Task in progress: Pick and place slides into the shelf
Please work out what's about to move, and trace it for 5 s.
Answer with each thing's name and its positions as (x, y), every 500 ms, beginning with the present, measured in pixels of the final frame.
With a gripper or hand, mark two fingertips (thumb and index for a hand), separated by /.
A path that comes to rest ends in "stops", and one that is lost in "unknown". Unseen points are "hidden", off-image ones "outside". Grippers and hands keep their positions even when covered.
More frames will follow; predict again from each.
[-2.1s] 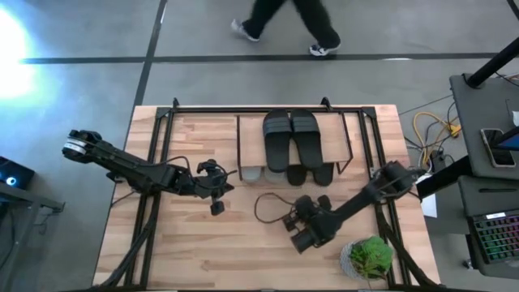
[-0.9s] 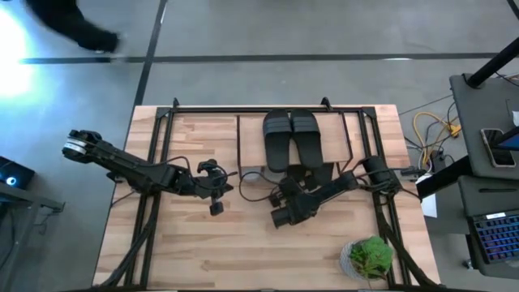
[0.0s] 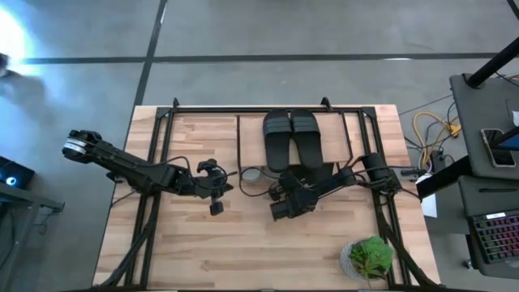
human hand: outside outside outside outside (329, 249)/(342, 243) (329, 252)/(342, 246) outside outside outside outside (320, 285)/(331, 281)
robot's left gripper: (234, 187)/(234, 187) (234, 188)/(234, 188) (240, 187)/(240, 187) (248, 205)/(248, 205) (260, 225)/(260, 225) (267, 222)/(267, 222) (272, 214)/(272, 214) stops
robot's right gripper: (288, 174)/(288, 174) (291, 177)/(291, 177) (317, 136)/(317, 136) (337, 88)/(337, 88) (314, 69)/(314, 69) (316, 90)/(317, 90) (303, 101)/(303, 101) (309, 115)/(309, 115) (310, 124)/(310, 124) (301, 131)/(301, 131) (301, 117)/(301, 117)

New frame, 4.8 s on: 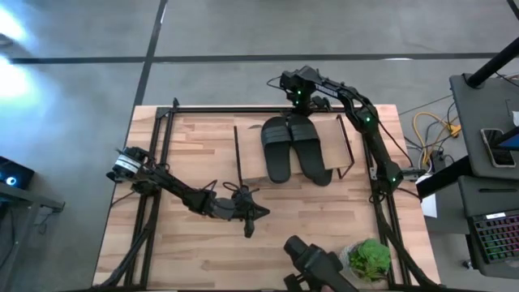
black slide: (296, 146) (296, 146) (296, 152) (296, 157) stops
robot's left gripper: (271, 212)/(271, 212) (271, 212)/(271, 212) (271, 212)/(271, 212) (271, 212)/(271, 212) (272, 209)/(272, 209) (283, 193)/(283, 193) (267, 203)/(267, 203) (256, 199)/(256, 199) (248, 182)/(248, 182) (236, 176)/(236, 176) (273, 200)/(273, 200)
robot's right gripper: (301, 124)/(301, 124) (303, 119)/(303, 119) (305, 128)/(305, 128) (305, 121)/(305, 121) (310, 74)/(310, 74) (329, 96)/(329, 96) (336, 114)/(336, 114) (340, 135)/(340, 135) (342, 141)/(342, 141) (342, 140)/(342, 140) (346, 139)/(346, 139)

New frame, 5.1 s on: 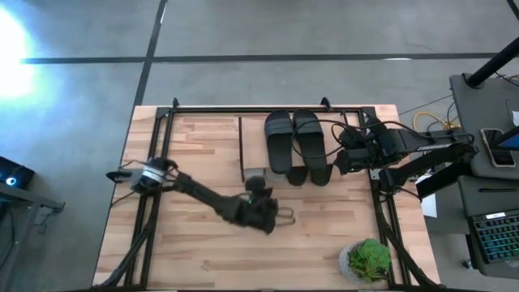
robot's left gripper: (273, 190)/(273, 190) (290, 183)/(290, 183) (291, 185)/(291, 185) (271, 210)/(271, 210) (255, 177)/(255, 177) (243, 159)/(243, 159) (210, 149)/(210, 149) (198, 152)/(198, 152) (198, 159)/(198, 159) (202, 161)/(202, 161) (198, 145)/(198, 145)
robot's right gripper: (346, 139)/(346, 139) (347, 139)/(347, 139) (348, 138)/(348, 138) (322, 162)/(322, 162) (346, 158)/(346, 158) (353, 169)/(353, 169) (364, 159)/(364, 159) (345, 164)/(345, 164) (336, 165)/(336, 165) (336, 177)/(336, 177) (359, 180)/(359, 180)

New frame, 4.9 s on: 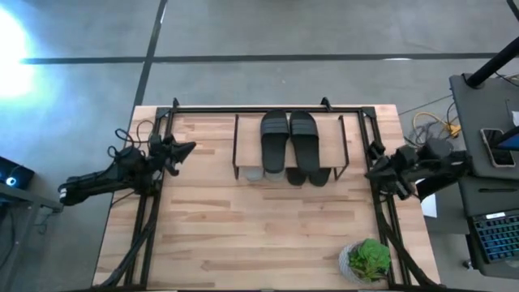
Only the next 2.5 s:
robot's right gripper: (360, 178)/(360, 178) (341, 195)/(341, 194) (331, 191)/(331, 191) stops

